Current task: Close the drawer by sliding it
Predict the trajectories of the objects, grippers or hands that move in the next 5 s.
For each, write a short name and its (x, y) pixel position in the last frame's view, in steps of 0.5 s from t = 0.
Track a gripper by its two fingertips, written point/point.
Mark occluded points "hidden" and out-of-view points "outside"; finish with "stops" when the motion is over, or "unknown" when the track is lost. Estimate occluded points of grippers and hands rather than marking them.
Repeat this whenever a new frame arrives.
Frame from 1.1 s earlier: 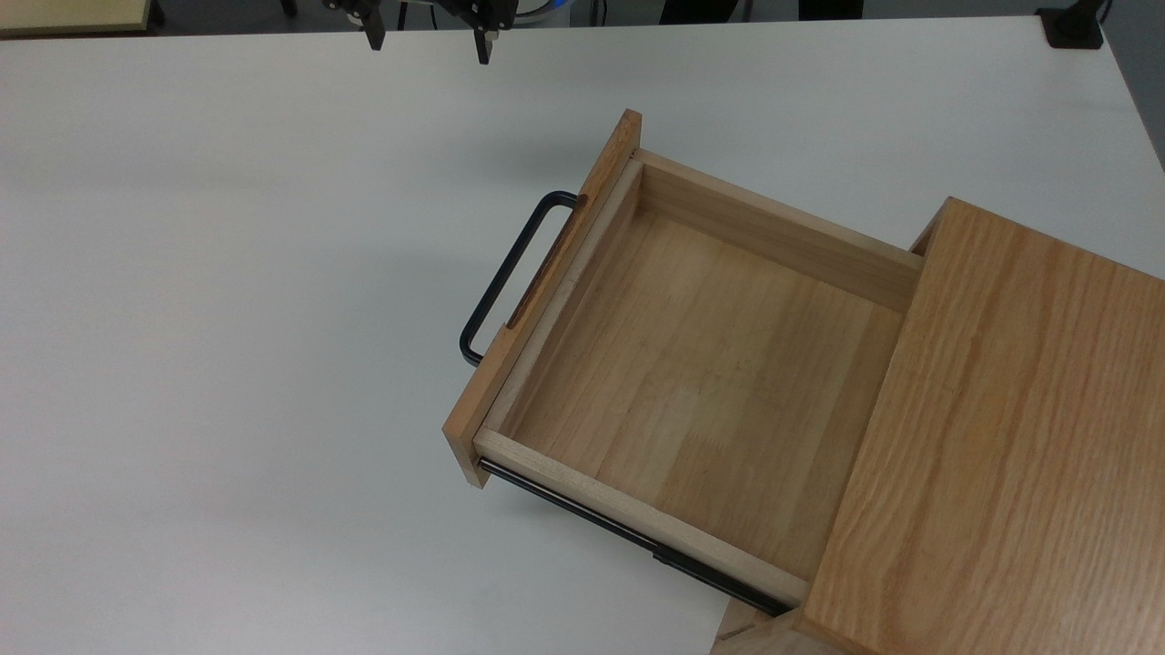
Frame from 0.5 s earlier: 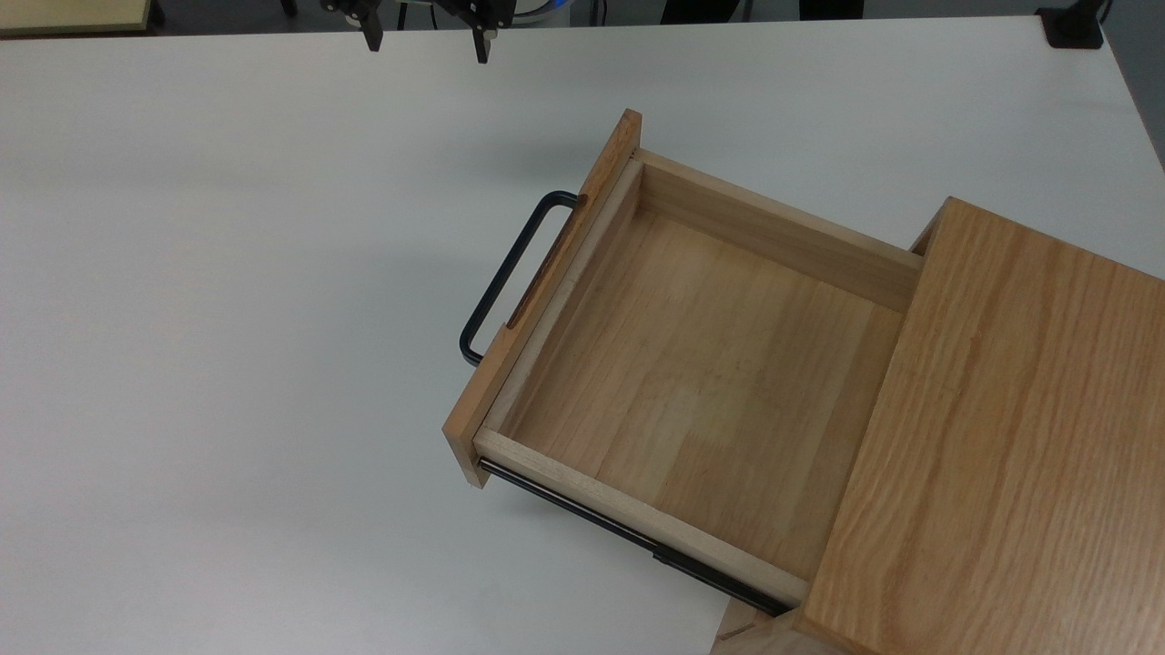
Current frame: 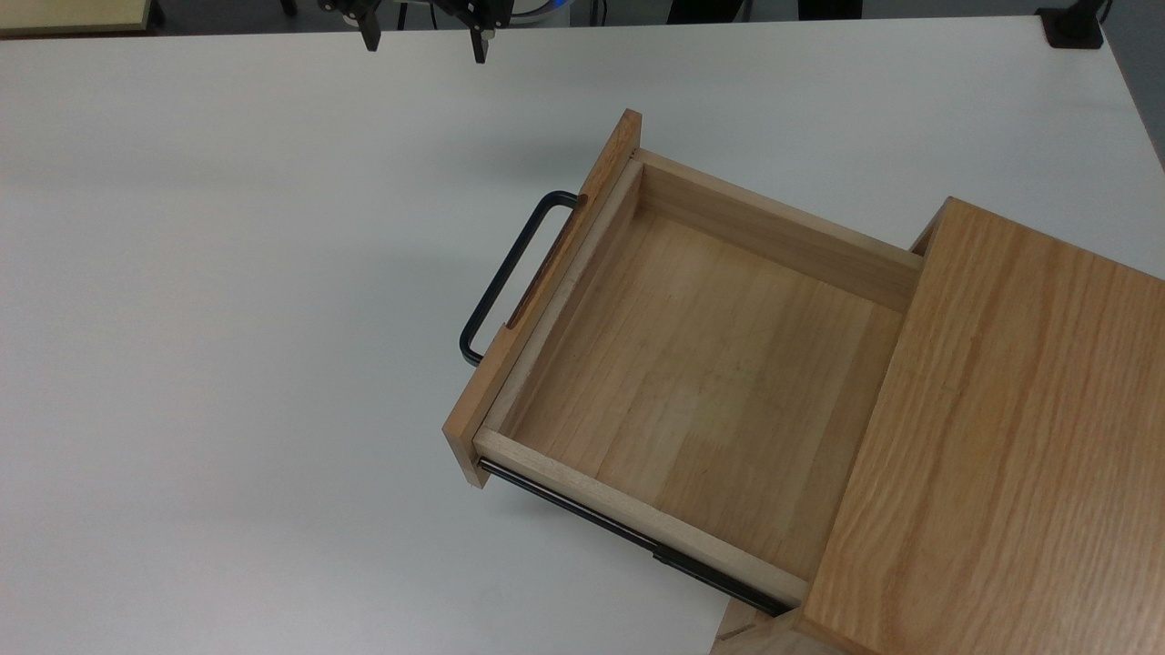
wooden drawer with black handle: (688, 364) (688, 364) (688, 364) (688, 364) (688, 364) (688, 364) (688, 364) (712, 374) (798, 411) (918, 463) (993, 497)
gripper: (383, 48)/(479, 58) (402, 59)/(460, 64) (425, 64)/(428, 64) (411, 87)/(411, 87) (393, 132)/(393, 132) (414, 197)/(414, 197) (481, 255)/(482, 254) (543, 253)/(543, 253) (629, 278)/(629, 278) (749, 308)/(749, 308) (832, 321)/(832, 321)

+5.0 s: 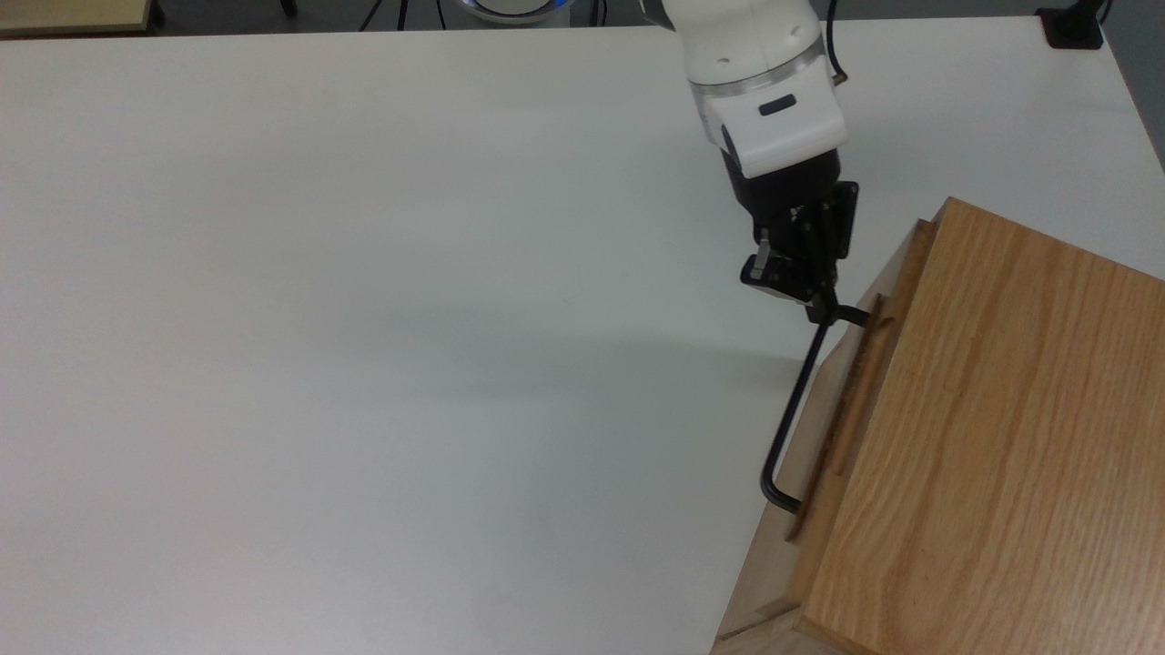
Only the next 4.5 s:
gripper: (826, 320)/(826, 319) (851, 319)/(851, 319) (807, 334)/(807, 334) (650, 335)/(650, 335) (456, 259)/(456, 259) (404, 115)/(405, 115) (376, 41)/(427, 49) (363, 32)/(465, 47) stops

